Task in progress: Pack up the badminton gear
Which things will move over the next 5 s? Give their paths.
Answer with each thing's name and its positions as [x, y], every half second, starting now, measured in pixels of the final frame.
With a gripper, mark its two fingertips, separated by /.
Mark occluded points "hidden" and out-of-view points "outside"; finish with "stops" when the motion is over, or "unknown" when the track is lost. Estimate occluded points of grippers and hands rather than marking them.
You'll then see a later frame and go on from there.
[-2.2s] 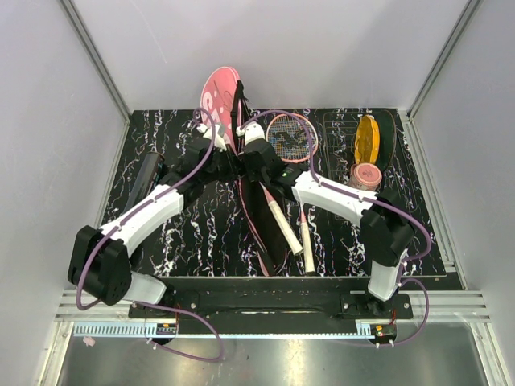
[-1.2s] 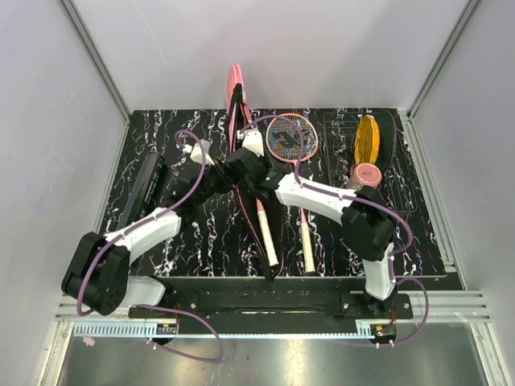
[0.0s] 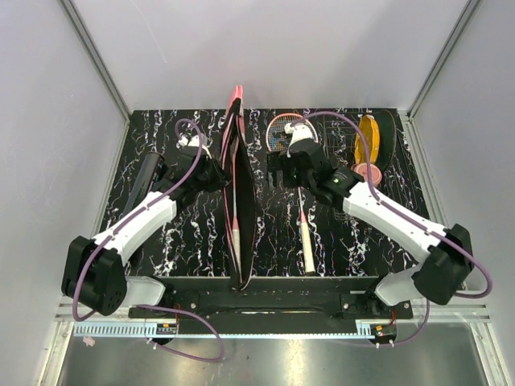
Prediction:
pink racket bag: [239, 183] [237, 182] [234, 181] [231, 179] [228, 176] [227, 173] [224, 173] [227, 172] [230, 171] [233, 171] [240, 172]
pink badminton racket: [234, 184] [230, 182] [227, 181] [224, 179] [222, 177] hidden hidden hidden hidden hidden hidden
pink badminton racket: [298, 185] [298, 185] [298, 185] [295, 183] [290, 177] [287, 164] [287, 171] [284, 187] [281, 192] stops
robot's left gripper: [229, 178]/[230, 178] [227, 177]/[228, 176] [224, 177]/[225, 176] [221, 176]/[222, 176] [220, 173]/[221, 172] [221, 170]/[222, 170] [219, 169]/[220, 168] [222, 164]/[223, 164] [223, 162]/[224, 161] [227, 161]/[228, 161] [234, 158]/[235, 158]
robot's right gripper: [267, 176]/[294, 171] [288, 208]/[312, 206] [292, 205]/[305, 204] [296, 198]/[298, 198] [295, 194]/[295, 194] [294, 182]/[294, 182] [298, 192]/[298, 192] [297, 209]/[297, 209] [294, 219]/[294, 219] stops

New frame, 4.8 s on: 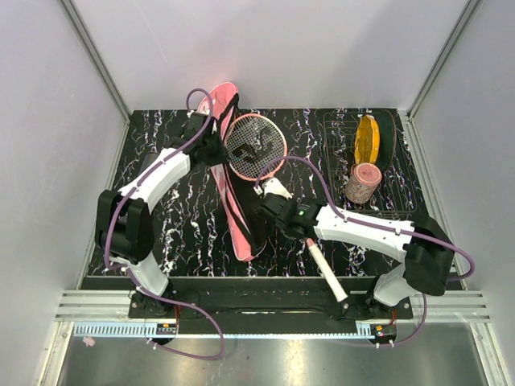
pink racket bag: [234, 170] [253, 175] [262, 177] [261, 177] [262, 180] [264, 183] [265, 186] [264, 188] [264, 189] [263, 188] [260, 191]
pink badminton racket: [285, 196] [269, 184] [266, 175] [258, 177] [258, 180] [259, 183] [259, 186] hidden hidden [262, 189] [260, 191]
robot's left gripper: [228, 159]/[229, 158] [248, 167]/[249, 167] [258, 169]/[259, 169] [255, 170]/[255, 170] [260, 174]/[261, 173] [261, 176]/[261, 176] [259, 180]/[260, 180] [266, 188]/[281, 188] [268, 188]/[277, 190] [267, 187]/[268, 187] [263, 192]/[264, 192]
robot's right gripper: [297, 219]/[297, 219] [273, 199]/[273, 199] [266, 175]/[266, 175] [257, 184]/[267, 181] [276, 184]/[301, 179] [278, 156]/[300, 155] [278, 165]/[278, 165] [273, 164]/[273, 164] [275, 164]/[275, 164] [275, 162]/[288, 169] [295, 125]/[302, 130]

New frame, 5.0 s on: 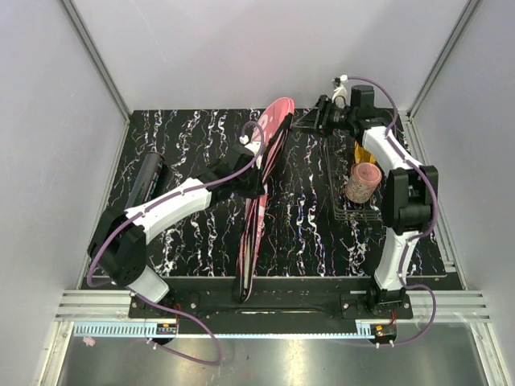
pink racket bag: [260, 191] [262, 191] [262, 191] [262, 191] [262, 192] [262, 192] [259, 193] [255, 196] [248, 193] [249, 181] [224, 168]
robot's left gripper: [263, 192]/[264, 192] [264, 191]/[265, 191] [265, 191]/[265, 191] [265, 191]/[266, 191] [265, 191]/[265, 191] [266, 190]/[271, 191] [254, 135]/[270, 133] [260, 122]/[277, 119] [253, 115]/[254, 114] [212, 103]/[213, 102] [169, 101]/[169, 100]
robot's right gripper: [294, 125]/[301, 130] [291, 129]/[295, 133] [291, 130]/[293, 133] [291, 130]/[292, 131] [291, 132]/[291, 132] [288, 135]/[288, 135] [282, 133]/[282, 133] [272, 133]/[272, 133] [260, 141]/[260, 141] [258, 178]/[258, 178] [280, 212]/[280, 212]

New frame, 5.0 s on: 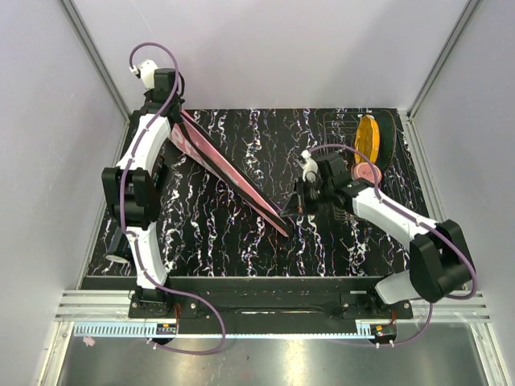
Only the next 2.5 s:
pink racket bag: [222, 167] [219, 167] [219, 168] [224, 170] [239, 175] [254, 183]
robot's left gripper: [167, 101]/[167, 101] [160, 104]/[161, 104] [161, 105]/[162, 105] [172, 113]/[184, 104] [212, 123]/[223, 117] [228, 167]/[242, 171]
robot's right gripper: [282, 215]/[282, 215] [291, 231]/[295, 231] [262, 198]/[281, 193] [255, 201]/[255, 201] [282, 218]/[283, 218] [301, 201]/[325, 204]

